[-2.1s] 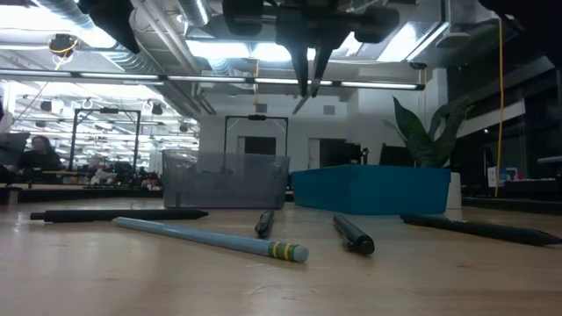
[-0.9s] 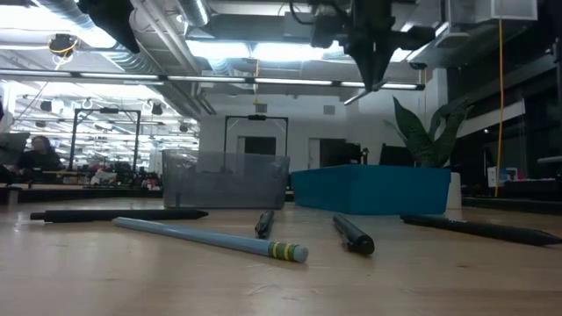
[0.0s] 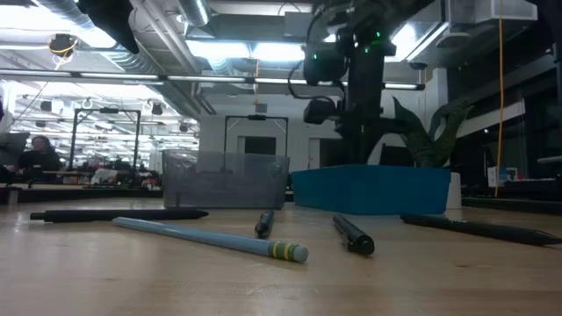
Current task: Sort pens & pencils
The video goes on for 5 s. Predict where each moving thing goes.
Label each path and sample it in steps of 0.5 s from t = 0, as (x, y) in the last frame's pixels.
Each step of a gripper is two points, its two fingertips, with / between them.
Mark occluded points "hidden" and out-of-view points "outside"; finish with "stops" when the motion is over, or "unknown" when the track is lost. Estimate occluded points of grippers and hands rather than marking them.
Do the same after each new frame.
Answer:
robot's left gripper: (136, 52)/(137, 53) (136, 52)/(137, 53) (136, 52)/(137, 53) (136, 52)/(137, 53) (136, 52)/(137, 53) (136, 52)/(137, 53) (129, 60)/(130, 60) (134, 59)/(134, 58) (128, 61)/(128, 58) (117, 4)/outside outside
robot's right gripper: (354, 174)/(356, 174) (356, 186)/(359, 187) (354, 186)/(357, 186) (343, 181)/(356, 184) (285, 106)/(298, 114) (272, 47)/(293, 63) (171, 12)/(195, 41) outside outside outside outside

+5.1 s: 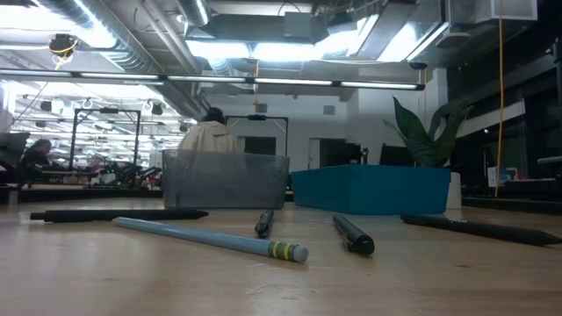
robot's left gripper: outside outside outside outside outside (183, 89)/(178, 90) (197, 109)/(188, 110) (183, 159)/(173, 160) (164, 149)/(153, 152) (142, 142)/(131, 143) (146, 149)/(134, 150)

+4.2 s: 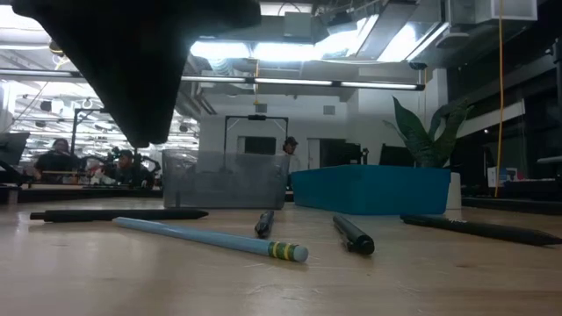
light blue pencil: (211, 239) (211, 239) (211, 239) (211, 239) (211, 239) (211, 239) (211, 239) (211, 239) (199, 241) (192, 242) (206, 214)
robot's left gripper: (159, 141)/(148, 143) (106, 145)/(91, 145) (170, 152)/(160, 152) (191, 154)/(182, 154) (189, 154)/(162, 155) (147, 213)/(102, 220) (201, 194)/(166, 198) (213, 232)/(181, 239) (210, 240)/(186, 246) (197, 245)/(191, 247) (219, 209)/(213, 210)

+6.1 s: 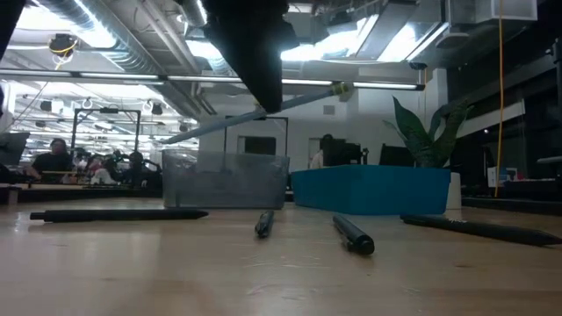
light blue pencil: (258, 114) (292, 209) stops
robot's left gripper: (276, 113)/(274, 112) (278, 99)/(278, 98) (272, 131)/(270, 131) (274, 144)/(268, 143) (205, 143)/(198, 145) (177, 57)/(176, 57) (150, 26)/(148, 24) stops
robot's right gripper: outside outside outside outside outside outside (329, 0)/(330, 15) outside (282, 88)/(281, 94) (279, 109)/(281, 114) (280, 104)/(286, 112)

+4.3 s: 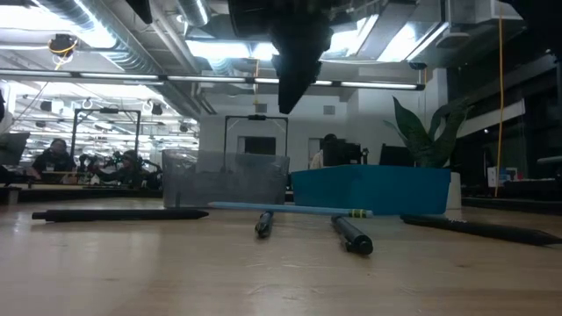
robot's right gripper: (283, 107)/(284, 112) (280, 107)/(283, 112) (284, 115)/(292, 125) (302, 171)/(310, 178) (285, 171)/(294, 179) (277, 186)/(286, 193) (275, 196)/(285, 201) (274, 201)/(284, 205) (282, 211)/(290, 214) (286, 212)/(286, 212) (293, 212)/(293, 212)

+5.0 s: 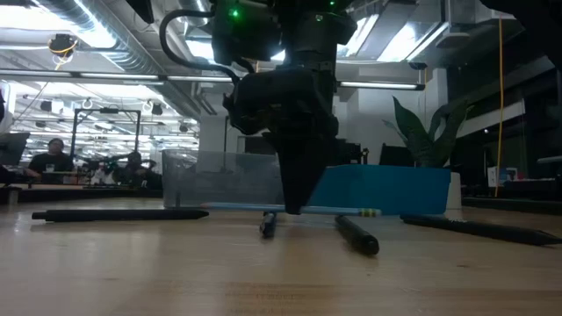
light blue pencil: (292, 209) (299, 179) (317, 133) (323, 134) (326, 138) (328, 140) (349, 150) (366, 158) hidden hidden hidden
robot's left gripper: (151, 23)/(149, 22) (151, 23)/(149, 22) (151, 23)/(149, 22) (151, 23)/(149, 22) (155, 21)/(152, 21) (146, 11)/(143, 11) (142, 5)/(139, 4) stops
robot's right gripper: (293, 212)/(293, 212) (294, 182)/(295, 183) (325, 133)/(325, 133) (323, 139)/(324, 138) (325, 142)/(327, 142) (328, 145)/(330, 145) (383, 161)/(385, 160) (357, 164)/(359, 164) (348, 179)/(350, 178) (356, 195)/(358, 195) (349, 197)/(359, 195)

